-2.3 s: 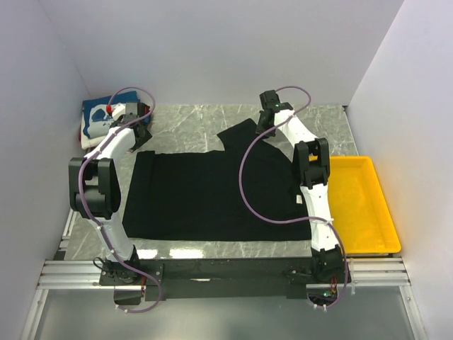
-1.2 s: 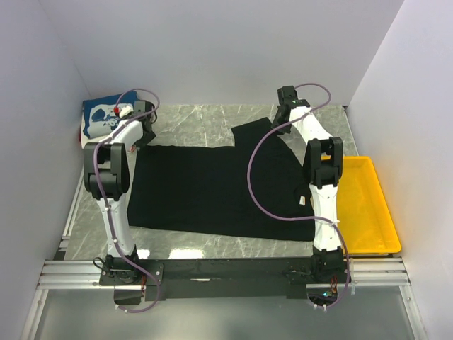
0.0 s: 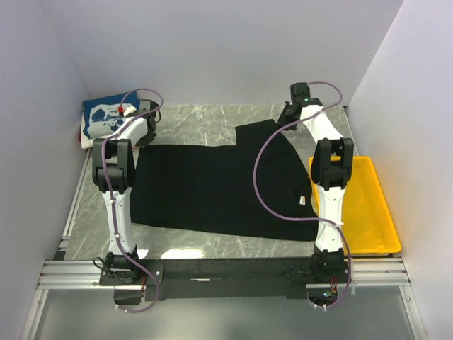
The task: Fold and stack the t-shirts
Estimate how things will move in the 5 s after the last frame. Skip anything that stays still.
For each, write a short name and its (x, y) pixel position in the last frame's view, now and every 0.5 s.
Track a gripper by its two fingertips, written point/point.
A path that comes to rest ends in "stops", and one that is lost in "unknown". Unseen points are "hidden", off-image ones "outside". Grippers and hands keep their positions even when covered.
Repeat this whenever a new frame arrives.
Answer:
black t-shirt: (231, 186) (229, 181) (226, 187) (225, 193) (225, 195) (225, 196) (224, 196) (220, 198) (211, 202) stops
robot's left gripper: (144, 145)/(144, 145) (143, 131)/(143, 131) (136, 151)/(136, 151) (132, 158)/(132, 158) (133, 161)/(133, 161) (129, 169)/(133, 160) (138, 165)/(141, 159) (148, 180)/(149, 177) (127, 192)/(128, 187) (149, 159)/(158, 150) (211, 155)/(222, 152)
robot's right gripper: (279, 129)/(279, 129) (285, 125)/(285, 125) (282, 148)/(282, 148) (289, 166)/(289, 166) (293, 179)/(293, 179) (288, 188)/(290, 190) (284, 185)/(289, 188) (268, 189)/(272, 192) (251, 192)/(255, 194) (269, 164)/(275, 167) (271, 167)/(277, 171)

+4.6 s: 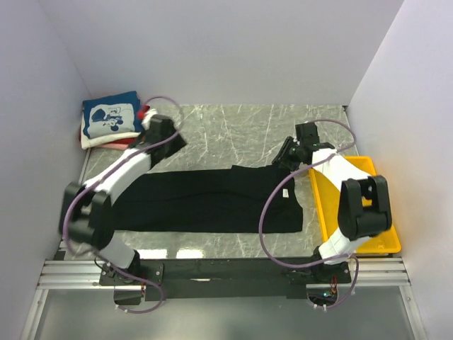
robot's left gripper: (174, 149)/(184, 143) (219, 160)/(230, 158) (231, 165)/(240, 164) (238, 169)/(239, 169) (240, 170)/(241, 170) (238, 186)/(239, 186) (237, 195)/(238, 195) (235, 207)/(235, 207) (226, 204)/(235, 204) (222, 198)/(227, 198) (225, 175)/(230, 175)
robot's right gripper: (273, 163)/(278, 166) (272, 167)/(277, 171) (272, 168)/(277, 171) (272, 169)/(276, 172) (271, 174)/(271, 174) (271, 177)/(271, 177) (268, 192)/(268, 192) (269, 209)/(269, 209) (267, 208)/(274, 210) (267, 191)/(274, 194) (262, 180)/(269, 183)

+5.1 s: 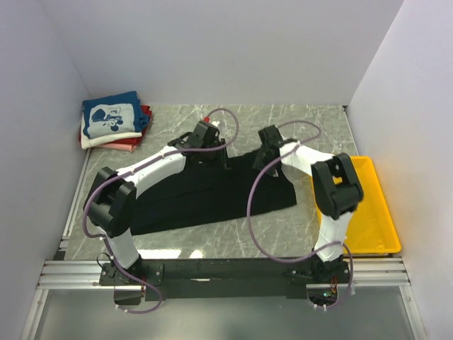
black t-shirt: (205, 195) (196, 184) (196, 184) (196, 184) (196, 186) (213, 190) (230, 198) (239, 204) (239, 203) (231, 191) (224, 182)
robot's left gripper: (224, 168)/(230, 168) (211, 178)/(217, 176) (211, 162)/(229, 165) (181, 193)/(197, 195) (183, 204)/(198, 205) (211, 203)/(225, 204) (258, 208)/(272, 206) (237, 167)/(250, 163) (231, 150)/(243, 150) (217, 136)/(227, 132) (204, 127)/(218, 118)
robot's right gripper: (256, 172)/(262, 175) (245, 137)/(251, 140) (259, 132)/(265, 136) (243, 164)/(250, 168) (252, 173)/(259, 175) (265, 156)/(272, 158) (264, 138)/(271, 141) (260, 125)/(267, 128) (268, 142)/(275, 145) (264, 154)/(271, 158) (262, 163)/(269, 166)

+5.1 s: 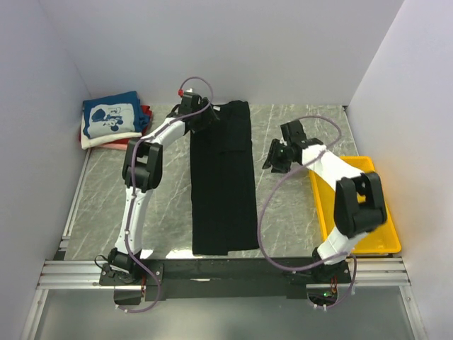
black t-shirt: (223, 180) (223, 180) (223, 180) (223, 180) (223, 180) (223, 181) (224, 177) (224, 162) (223, 153) stops
robot's left gripper: (205, 127)/(219, 119) (199, 138)/(210, 132) (189, 201)/(198, 199) (190, 237)/(198, 235) (192, 248)/(198, 246) (195, 250)/(195, 250) (201, 238)/(201, 238) (207, 189)/(207, 189) (201, 156)/(201, 156) (198, 150)/(199, 149) (194, 145)/(198, 143)
robot's right gripper: (263, 168)/(270, 170) (257, 207)/(264, 209) (255, 237)/(261, 238) (255, 243)/(260, 243) (254, 244)/(257, 245) (256, 247)/(256, 247) (257, 236)/(257, 236) (244, 189)/(244, 189) (249, 157)/(249, 157) (249, 149)/(249, 149) (248, 150)/(254, 153)

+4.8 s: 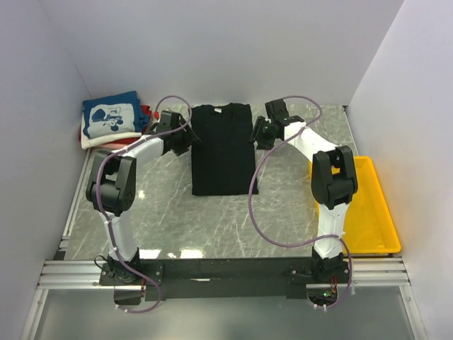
black t-shirt: (223, 151) (223, 151) (223, 151) (223, 151) (223, 151) (223, 151) (223, 151) (222, 158) (223, 170) (224, 182) (222, 166)
robot's left gripper: (189, 149)/(200, 141) (208, 165)/(208, 165) (203, 188)/(203, 188) (199, 187)/(200, 186) (196, 196)/(196, 196) (186, 192)/(194, 187) (190, 196)/(196, 192) (196, 194)/(196, 194) (195, 213)/(195, 213) (192, 225)/(192, 225) (188, 184)/(188, 184)
robot's right gripper: (248, 144)/(256, 148) (239, 173)/(246, 176) (246, 188)/(253, 190) (250, 189)/(256, 191) (251, 190)/(257, 192) (253, 192)/(260, 194) (253, 191)/(259, 193) (253, 192)/(253, 192) (261, 208)/(261, 208) (264, 223)/(264, 223) (261, 183)/(261, 183)

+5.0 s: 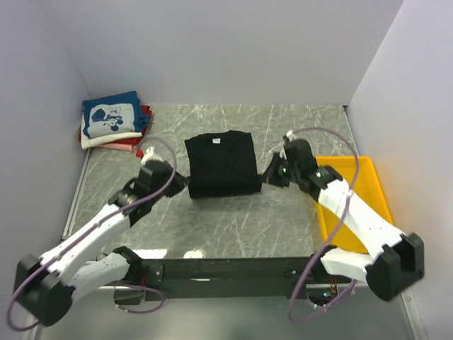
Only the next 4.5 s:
black t-shirt: (222, 164) (221, 155) (218, 147) (213, 145) (212, 144) (213, 149) (218, 170) (222, 183) stops
robot's left gripper: (188, 180)/(188, 180) (190, 141)/(190, 141) (187, 131)/(187, 131) (167, 133)/(177, 123) (191, 125)/(192, 125) (203, 149)/(203, 149) (210, 180)/(210, 180) (206, 171)/(206, 171) (191, 167)/(191, 167) (190, 162)/(193, 159)
robot's right gripper: (260, 179)/(260, 179) (255, 138)/(255, 138) (246, 124)/(246, 124) (254, 125)/(260, 129) (224, 132)/(230, 134) (229, 153)/(234, 154) (243, 188)/(248, 189) (240, 172)/(243, 173) (235, 156)/(238, 157) (239, 154)/(241, 155)

